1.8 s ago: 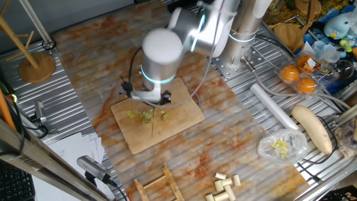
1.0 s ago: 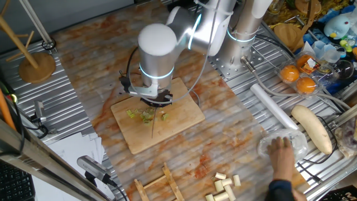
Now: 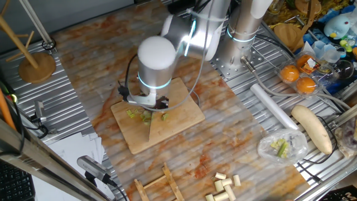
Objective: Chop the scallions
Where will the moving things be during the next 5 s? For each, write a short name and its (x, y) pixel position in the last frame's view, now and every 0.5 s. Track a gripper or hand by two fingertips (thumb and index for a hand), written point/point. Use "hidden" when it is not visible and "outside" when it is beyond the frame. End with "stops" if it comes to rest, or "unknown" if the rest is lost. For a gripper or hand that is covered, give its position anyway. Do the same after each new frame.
kitchen knife: (152, 111) (151, 111) (149, 107) (149, 107) (151, 108) (150, 111) (147, 108) (154, 100) (158, 103) (162, 109) (163, 113)
hand on the left: outside outside (217, 199)/(214, 191) (218, 199)/(215, 192) outside (264, 200)/(259, 197) (266, 200)/(261, 197) outside outside outside outside
hand on the right: outside outside (274, 200)/(271, 197) (274, 200)/(270, 198) (272, 200)/(268, 199) (272, 200)/(268, 199) (271, 200)/(268, 199) (273, 200)/(270, 197) (281, 192)/(279, 185) (290, 182)/(290, 169) (294, 177)/(295, 163)
gripper: (152, 112)/(152, 112) (150, 111)/(150, 110) (151, 105)/(151, 105) (150, 108)/(150, 108) (155, 111)/(155, 111) (151, 110)/(151, 110) (150, 108)/(149, 108) (155, 103)/(155, 103) (162, 108)/(162, 108) (165, 113)/(164, 113) (166, 114)/(166, 114)

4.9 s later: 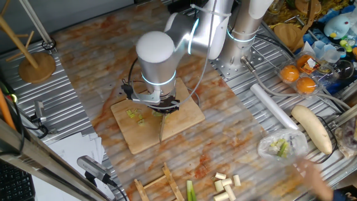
kitchen knife: (164, 113) (160, 111) (156, 110) (153, 109) (150, 108) (150, 107) (150, 104) (149, 106) (147, 109) (146, 113) (147, 113)
hand on the right: (296, 175)/(297, 160) (287, 185)/(286, 175) (278, 195)/(275, 190) (273, 200)/(269, 199) (274, 200)/(271, 198) (277, 200)/(273, 199) (279, 200)/(276, 199) (275, 200)/(272, 197) (279, 200)/(276, 196) (285, 195)/(283, 190) (297, 170)/(296, 161)
gripper: (166, 114)/(165, 114) (164, 116)/(164, 116) (158, 114)/(157, 114) (155, 109)/(155, 109) (153, 110)/(153, 110) (151, 112)/(151, 112) (153, 106)/(153, 106) (150, 108)/(150, 108) (149, 111)/(149, 111) (148, 116)/(147, 115) (149, 117)/(149, 117)

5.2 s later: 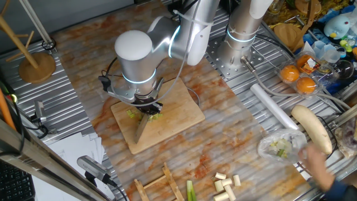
kitchen knife: (148, 113) (149, 110) (153, 107) (158, 106) (156, 106) (152, 105) (147, 107) (145, 107) (145, 107) (147, 107) (151, 103)
pale green scallion segment: hidden (222, 194) (195, 184) stops
white scallion segment: (221, 197) (221, 197) (221, 197) hidden (266, 200) hidden hidden hidden (204, 184) stops
white scallion segment: (219, 186) (219, 186) (219, 186) (219, 186) (219, 186) (219, 186) (219, 186) (219, 186) hidden (264, 199) hidden
hand on the left: outside (230, 199)/(222, 193) (220, 194)/(210, 181) (229, 200)/(223, 193) outside outside outside (214, 186)/(205, 178) (230, 190)/(224, 181) (266, 200)/(261, 195) (264, 200)/(259, 197)
hand on the right: (301, 160)/(301, 150) (279, 199)/(275, 193) (278, 196)/(276, 190) (278, 196)/(276, 190) (273, 200)/(271, 195) (268, 199)/(268, 193) (268, 198)/(268, 192) (267, 197)/(268, 192) (268, 198)/(268, 192) (269, 200)/(267, 195) (268, 200)/(264, 195)
gripper: (150, 115)/(150, 115) (152, 112)/(152, 112) (155, 109)/(155, 109) (160, 107)/(160, 107) (159, 107)/(159, 107) (154, 107)/(154, 107) (149, 109)/(148, 109) (146, 110)/(146, 110) (146, 110)/(146, 110) (150, 109)/(149, 109) (154, 107)/(154, 106)

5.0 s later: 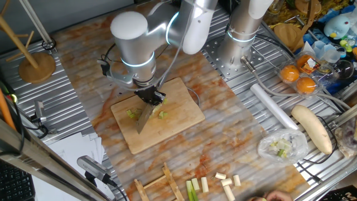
kitchen knife: (151, 103) (151, 104) (152, 104) (153, 103) (153, 105) (152, 107) (153, 110) (156, 112) (157, 113) (152, 116) (151, 115)
white scallion segment: hidden (261, 200) (261, 200) (262, 200) (263, 200) (263, 200) (262, 200) (261, 199) (258, 199) (253, 199) (257, 199)
hand on the left: (264, 200)/(259, 197) (261, 200)/(256, 197) (262, 200)/(257, 197) (263, 200)/(258, 197) (263, 200)/(259, 197) (262, 200)/(258, 196) (259, 200)/(257, 195) (256, 200)/(255, 194) (254, 200)/(253, 194) (258, 199)/(252, 193) (253, 198)/(246, 192)
hand on the right: (268, 200)/(264, 195) (267, 199)/(263, 195) (267, 199)/(263, 195) (268, 199)/(264, 195) (268, 199)/(264, 195) (269, 199)/(265, 195) (269, 198)/(266, 194) (269, 198)/(268, 192) (272, 195)/(272, 187) (285, 184)/(289, 168) (286, 187)/(286, 173)
gripper: (154, 107)/(154, 106) (155, 108)/(154, 107) (155, 110)/(154, 110) (156, 108)/(155, 108) (156, 109)/(156, 109) (155, 111)/(155, 111) (158, 108)/(157, 108) (161, 112)/(161, 112) (161, 116)/(161, 116) (157, 118)/(156, 118) (154, 118)/(154, 118)

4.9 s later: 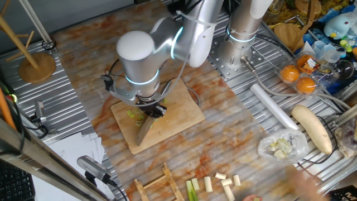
kitchen knife: (151, 116) (150, 113) (143, 115) (138, 119) (138, 118) (140, 115) (144, 111) (145, 109) (146, 109) (147, 110) (147, 112)
white scallion segment: (208, 184) (208, 184) hidden (222, 186) (247, 197) (224, 191) (209, 185) stops
white scallion segment: (257, 199) hidden hidden (201, 175) stops
white scallion segment: (220, 176) (220, 176) (220, 176) (220, 176) (220, 176) (220, 176) (220, 176) hidden hidden (272, 191) (272, 191)
hand on the left: (261, 199)/(254, 195) (223, 193)/(214, 180) (214, 180)/(205, 171) (227, 188)/(219, 181) (246, 200)/(240, 195) (228, 195)/(220, 188) (228, 187)/(221, 179) (253, 189)/(245, 179) (262, 191)/(257, 183) (268, 194)/(266, 187) (270, 192)/(266, 187)
hand on the right: (288, 185)/(289, 169) (278, 194)/(273, 189) (279, 192)/(275, 188) (279, 192)/(275, 188) (279, 192)/(275, 188) (279, 192)/(275, 188) (279, 192)/(275, 188) (279, 192)/(275, 188) (278, 192)/(275, 188) stops
gripper: (155, 118)/(154, 118) (153, 116)/(153, 115) (143, 118)/(143, 118) (140, 122)/(140, 121) (139, 122)/(139, 122) (142, 116)/(142, 116) (148, 111)/(148, 111) (148, 111)/(147, 111) (144, 116)/(144, 116) (147, 113)/(147, 113) (151, 113)/(150, 113)

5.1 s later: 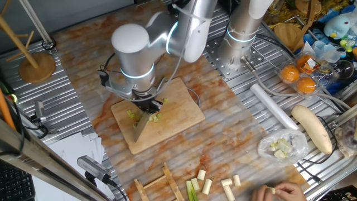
kitchen knife: (147, 112) (141, 119) (144, 117) (149, 116) (148, 119) (147, 120) (149, 112) (150, 105) (146, 111) (150, 129) (156, 149)
gripper: (150, 114)/(150, 114) (145, 121)/(145, 121) (147, 119)/(147, 119) (157, 116)/(156, 116) (155, 120)/(154, 120) (149, 124)/(149, 124) (153, 113)/(152, 113) (155, 107)/(154, 107) (150, 112)/(150, 112) (150, 133)/(150, 132) (153, 152)/(153, 152)

